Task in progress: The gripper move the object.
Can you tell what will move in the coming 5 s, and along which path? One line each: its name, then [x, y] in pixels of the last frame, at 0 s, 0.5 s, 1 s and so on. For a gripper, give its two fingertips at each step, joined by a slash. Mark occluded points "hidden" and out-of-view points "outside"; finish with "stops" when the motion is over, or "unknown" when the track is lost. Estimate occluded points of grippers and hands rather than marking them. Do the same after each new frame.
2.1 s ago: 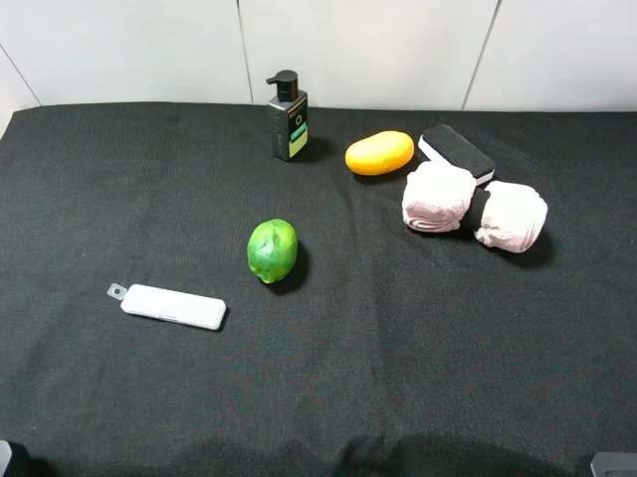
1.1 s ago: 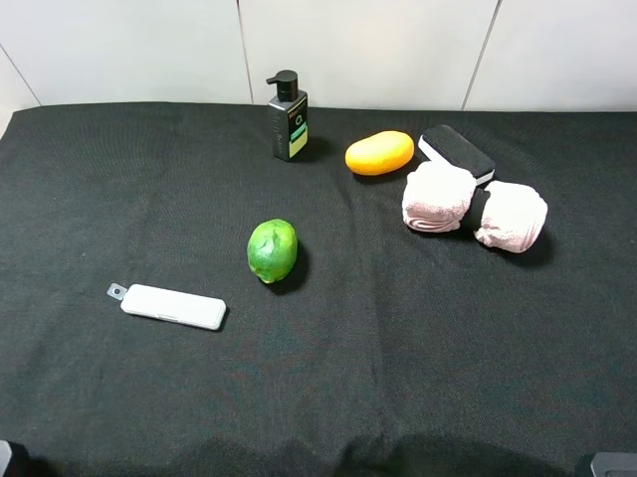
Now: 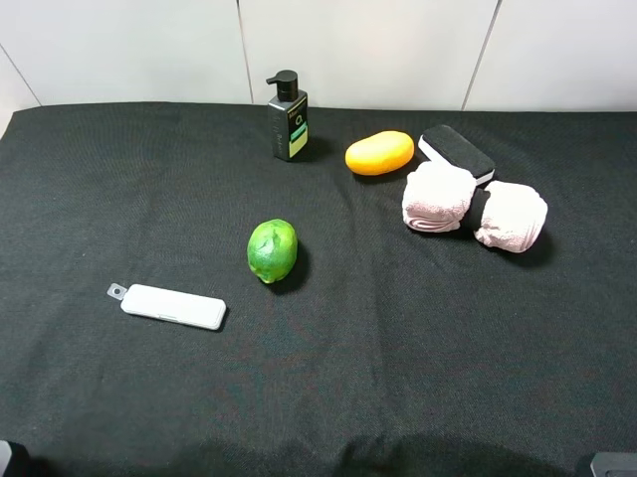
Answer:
black robot gripper: outside outside outside outside [157, 61]/[212, 81] [212, 59]/[264, 76] [230, 76]/[281, 93] [246, 92]/[293, 108] [261, 100]/[305, 116] [265, 111]/[309, 127] [269, 116]/[312, 131]

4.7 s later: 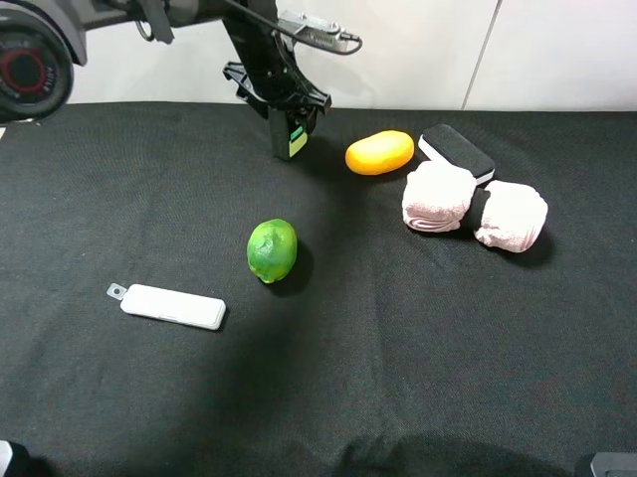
black pump bottle with green label: [289, 118] [289, 118] [289, 118] [290, 118] [292, 112] [300, 88] [308, 64] [311, 62] [267, 92] [227, 137] [265, 168]
black robot gripper: [267, 118]/[310, 134] [271, 113]/[313, 129] [274, 116]/[308, 130] [278, 119]/[303, 131] [280, 114]/[303, 126] [286, 89]/[311, 102] [293, 65]/[319, 79] [294, 64]/[323, 79] [250, 96]/[282, 112] [211, 138]/[241, 155] [254, 170]/[279, 188]

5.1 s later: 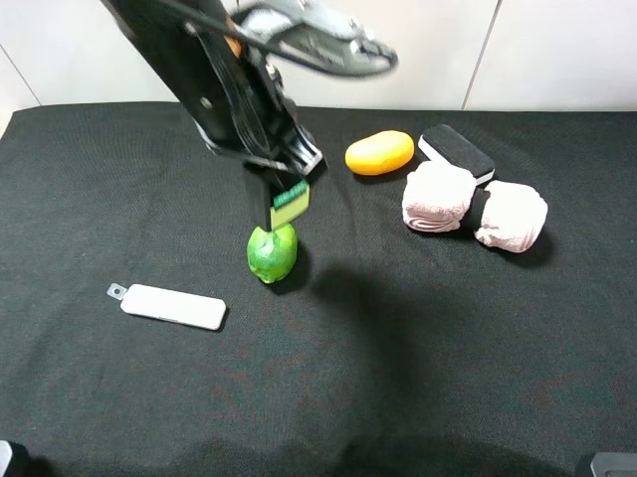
black pump bottle with green label: [275, 173] [307, 215] [328, 217] [336, 229] [345, 241] [350, 243] [355, 240] [355, 241] [355, 242] [353, 244] [350, 247]
black robot gripper: [264, 175]/[289, 193] [296, 214]/[319, 234] [317, 217]/[341, 237] [326, 229]/[348, 249] [335, 241]/[356, 261] [340, 243]/[361, 262] [345, 240]/[366, 259] [346, 241]/[366, 260] [345, 243]/[365, 262] [343, 245]/[363, 263] [340, 247]/[360, 266]

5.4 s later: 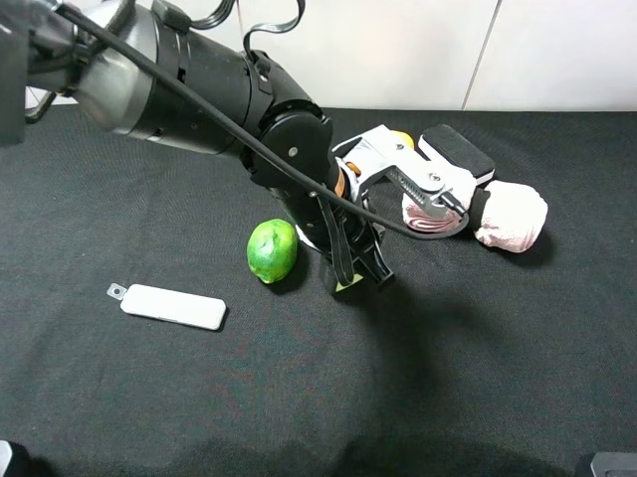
black robot gripper: [337, 248]/[358, 267] [336, 248]/[359, 268] [333, 244]/[363, 270] [324, 231]/[372, 271] [323, 211]/[373, 250] [321, 189]/[374, 228] [296, 151]/[353, 191] [233, 164]/[290, 204] [150, 190]/[208, 232] [40, 215]/[77, 261] outside

